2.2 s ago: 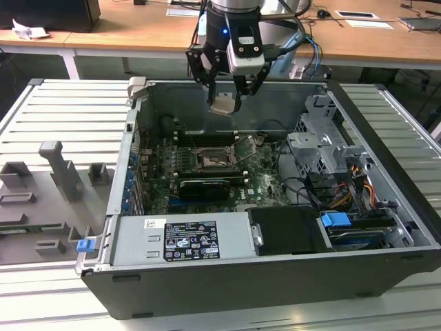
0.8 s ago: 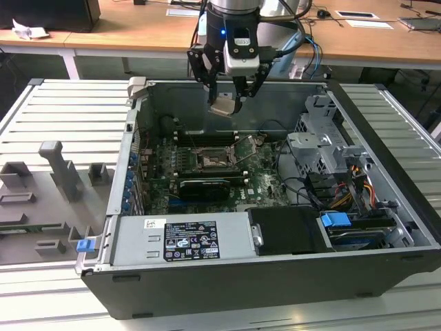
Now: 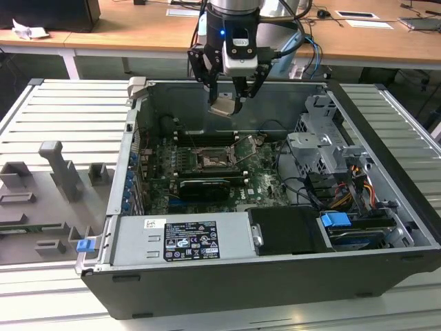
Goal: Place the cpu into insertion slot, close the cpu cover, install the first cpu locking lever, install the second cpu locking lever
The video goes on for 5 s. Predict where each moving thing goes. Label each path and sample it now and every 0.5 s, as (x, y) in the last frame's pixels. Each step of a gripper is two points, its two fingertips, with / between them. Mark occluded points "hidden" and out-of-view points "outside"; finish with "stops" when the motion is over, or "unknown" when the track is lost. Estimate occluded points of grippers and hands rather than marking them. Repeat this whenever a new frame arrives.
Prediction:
silver square CPU: (223, 107) (224, 107) (224, 108) (224, 108) (224, 108) (224, 108) (224, 109) (224, 110) (225, 111) (225, 114) (225, 117)
gripper: (235, 114)/(214, 107) (235, 114)/(214, 107) (235, 115)/(215, 108) (235, 115)/(215, 108) (235, 115)/(215, 108) (235, 116)/(215, 108) (236, 117)/(216, 108) (236, 118)/(218, 109) (236, 120)/(219, 109) (235, 123)/(220, 111) (235, 126)/(221, 113)

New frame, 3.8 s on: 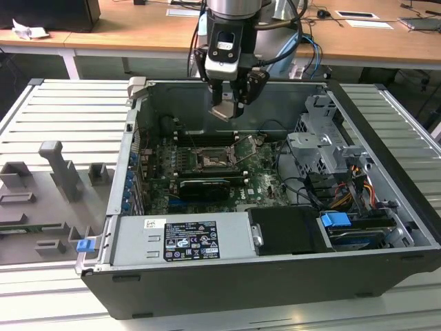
silver square CPU: (225, 110) (225, 113) (225, 116) (225, 118) (225, 121) (224, 123) (224, 126) (223, 129) (223, 132) (223, 134) (223, 137)
gripper: (236, 119)/(218, 109) (235, 121)/(219, 110) (235, 125)/(221, 113) (234, 127)/(221, 115) (233, 132)/(223, 118) (232, 134)/(223, 120) (231, 137)/(223, 123) (230, 141)/(224, 126) (229, 143)/(224, 128) (229, 145)/(224, 130) (228, 147)/(224, 133)

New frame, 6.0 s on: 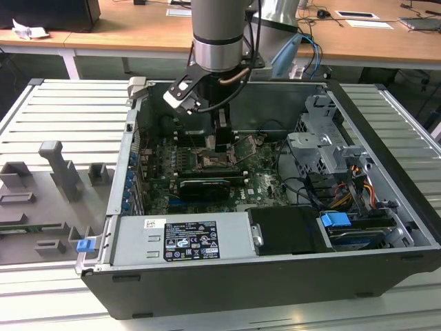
silver square CPU: (216, 141) (215, 143) (214, 146) (214, 149) (214, 153) (214, 154) stops
gripper: (220, 154)/(217, 140) (219, 155)/(216, 140) (218, 157)/(216, 143) (214, 162)/(213, 148) (215, 164)/(214, 151) (215, 166)/(214, 152) stops

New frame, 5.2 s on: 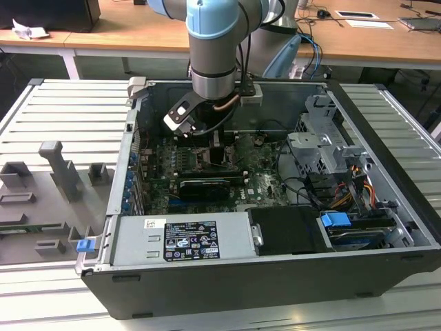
gripper: (216, 169)/(215, 153) (216, 170)/(215, 154) (216, 169)/(215, 155) (216, 170)/(215, 153) (217, 166)/(215, 149) (216, 161)/(215, 153) (216, 156)/(216, 156) (216, 155)/(216, 155) (216, 154)/(216, 154) (221, 154)/(221, 154) (222, 154)/(222, 153)

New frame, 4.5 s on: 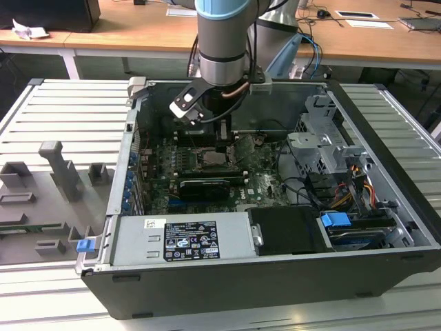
gripper: (221, 154)/(221, 154) (222, 154)/(222, 153) (222, 153)/(222, 152) (222, 149)/(222, 148) (223, 145)/(223, 145) (223, 144)/(223, 144) (223, 142)/(223, 142) (225, 139)/(225, 139) (235, 138)/(235, 138) (242, 138)/(242, 138) (249, 137)/(249, 137)

